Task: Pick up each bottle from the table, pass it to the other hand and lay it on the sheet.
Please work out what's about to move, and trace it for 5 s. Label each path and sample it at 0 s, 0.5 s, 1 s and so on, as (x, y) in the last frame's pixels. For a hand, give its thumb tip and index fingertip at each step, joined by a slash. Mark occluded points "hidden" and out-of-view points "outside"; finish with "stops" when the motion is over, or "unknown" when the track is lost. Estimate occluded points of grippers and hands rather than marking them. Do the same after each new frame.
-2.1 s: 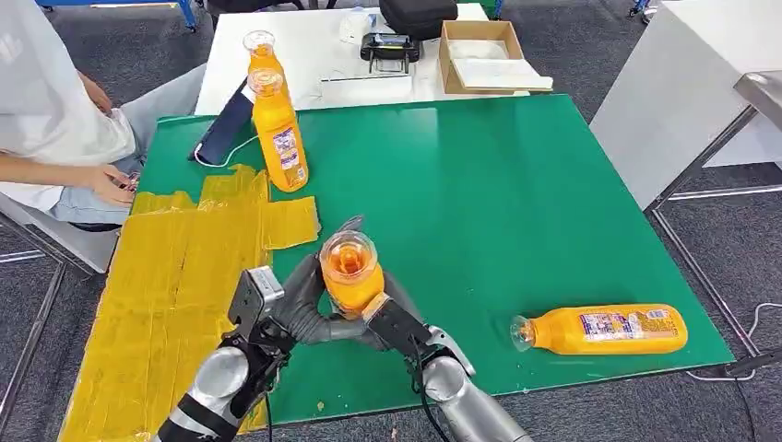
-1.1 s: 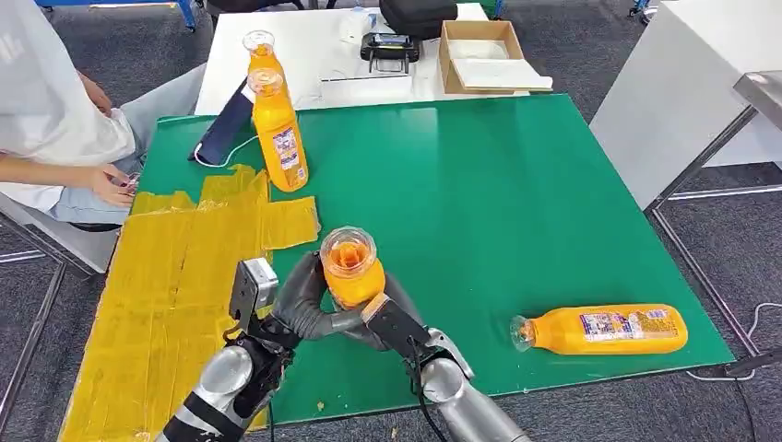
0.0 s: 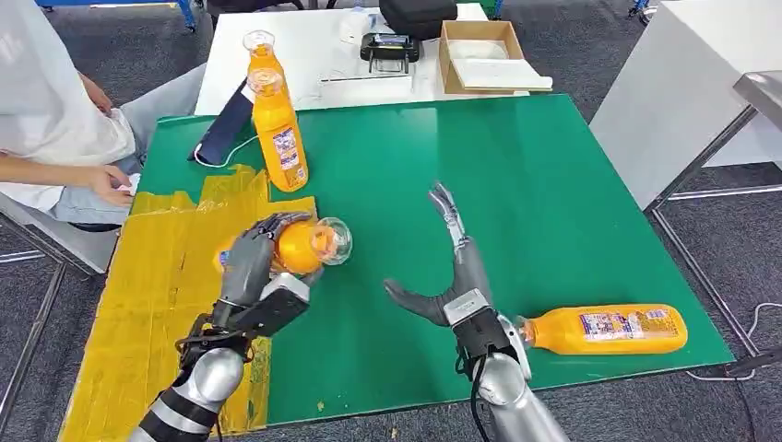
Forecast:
orange detergent bottle: (281, 248) (225, 261) (220, 260) (230, 241) (228, 245) (227, 248) (216, 234) (193, 196) (186, 152) (212, 144) (213, 144)
orange detergent bottle: (602, 330) (602, 330) (602, 330) (602, 330) (602, 330) (602, 330) (602, 330) (602, 330) (622, 320) (662, 299) (662, 299)
left robot hand: (318, 270)/(310, 216) (273, 281)/(281, 236) (265, 282)/(266, 240) (269, 272)/(256, 224) (271, 274)/(240, 216) (274, 277)/(224, 208) (267, 275)/(206, 205) (267, 277)/(210, 204) (272, 279)/(219, 202) stops
right robot hand: (386, 283)/(431, 193) (403, 275)/(463, 183) (406, 271)/(466, 178) (404, 278)/(455, 187) (424, 306)/(448, 223) (445, 335)/(440, 260) (474, 345)/(467, 273) (487, 345)/(482, 274) (526, 341)/(526, 271) (572, 338)/(581, 268) (574, 338)/(583, 268)
person's right hand: (129, 183)/(132, 200) (130, 176)/(134, 199) (137, 172)/(135, 195) (145, 175)/(141, 194) (160, 195)/(153, 221) (176, 215)/(165, 247) (179, 204)/(167, 245) (181, 189)/(178, 225) (191, 176)/(213, 202) (188, 168)/(217, 193) (119, 174)/(129, 192)

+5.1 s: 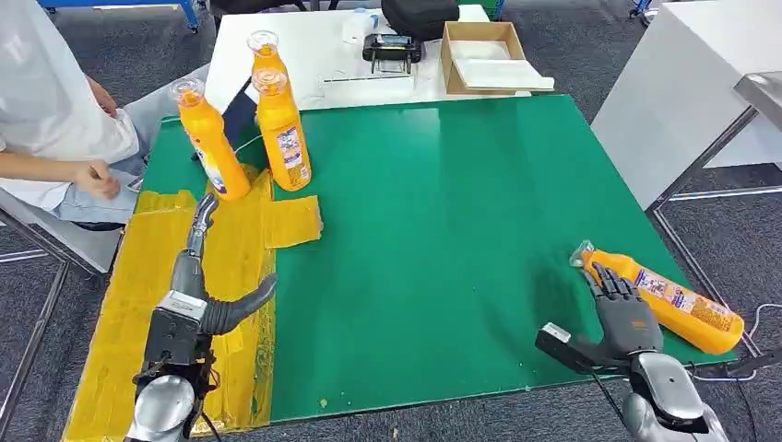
orange detergent bottle: (662, 299) (662, 299) (662, 299) (662, 298) (660, 296) (659, 292) (658, 289) (652, 287) (644, 284) (600, 258) (554, 224)
left robot hand: (274, 276)/(216, 199) (274, 277)/(218, 200) (277, 278)/(222, 200) (283, 275)/(229, 197) (292, 274)/(242, 193) (296, 274)/(248, 194) (301, 273)/(253, 194) (301, 272)/(253, 193) (302, 271)/(253, 193) (300, 277)/(250, 199) (301, 284)/(251, 205)
right robot hand: (574, 338)/(583, 269) (604, 335)/(619, 269) (630, 331)/(652, 269) (653, 330)/(679, 272) (679, 331)/(709, 281) (684, 332)/(713, 288) (687, 332)/(714, 294) (682, 328)/(705, 290) (675, 324)/(695, 286) (635, 300)/(651, 260) (593, 268)/(603, 225)
person's right hand: (110, 175)/(117, 192) (142, 166)/(138, 193) (144, 169)/(140, 190) (139, 172)/(138, 196) (138, 173)/(138, 197) (137, 178)/(137, 199) stops

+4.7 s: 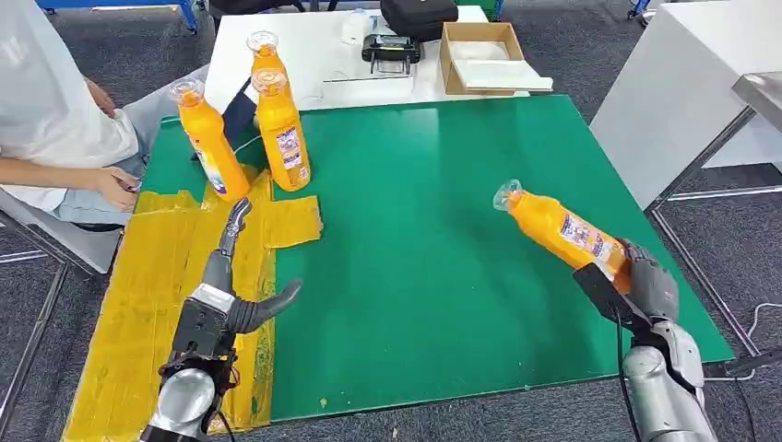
orange detergent bottle: (571, 238) (540, 212) (538, 211) (496, 217) (391, 233) (348, 239) (338, 241) (325, 247) (318, 251) (312, 254) (305, 253)
left robot hand: (299, 282)/(249, 204) (302, 286)/(252, 206) (303, 284)/(253, 206) (311, 286)/(262, 213) (334, 288)/(285, 229) (342, 287)/(295, 233) (341, 286)/(302, 219) (341, 283)/(311, 203) (338, 277)/(308, 201) (334, 271)/(304, 198) (329, 262)/(314, 214)
right robot hand: (607, 282)/(621, 241) (580, 256)/(588, 211) (578, 256)/(585, 209) (540, 260)/(545, 211) (445, 271)/(443, 217) (405, 275)/(400, 220) (397, 277)/(390, 222) (386, 282)/(378, 227) (379, 285)/(371, 230) (373, 289)/(363, 234) (363, 289)/(353, 234)

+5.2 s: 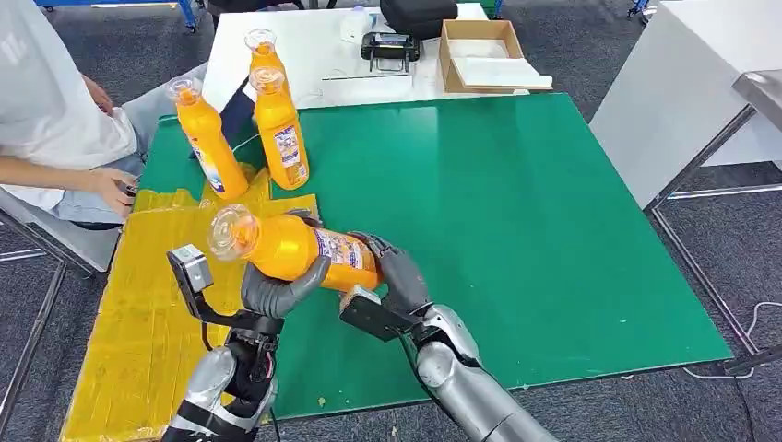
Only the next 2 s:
orange detergent bottle: (303, 252) (302, 250) (281, 245) (257, 252) (242, 256)
left robot hand: (326, 258)/(320, 222) (326, 256)/(320, 221) (319, 231)/(293, 206) (289, 264)/(288, 223) (271, 284)/(285, 233)
right robot hand: (359, 289)/(348, 233) (359, 289)/(347, 233) (342, 300)/(369, 221) (391, 291)/(429, 224) (420, 286)/(466, 226)

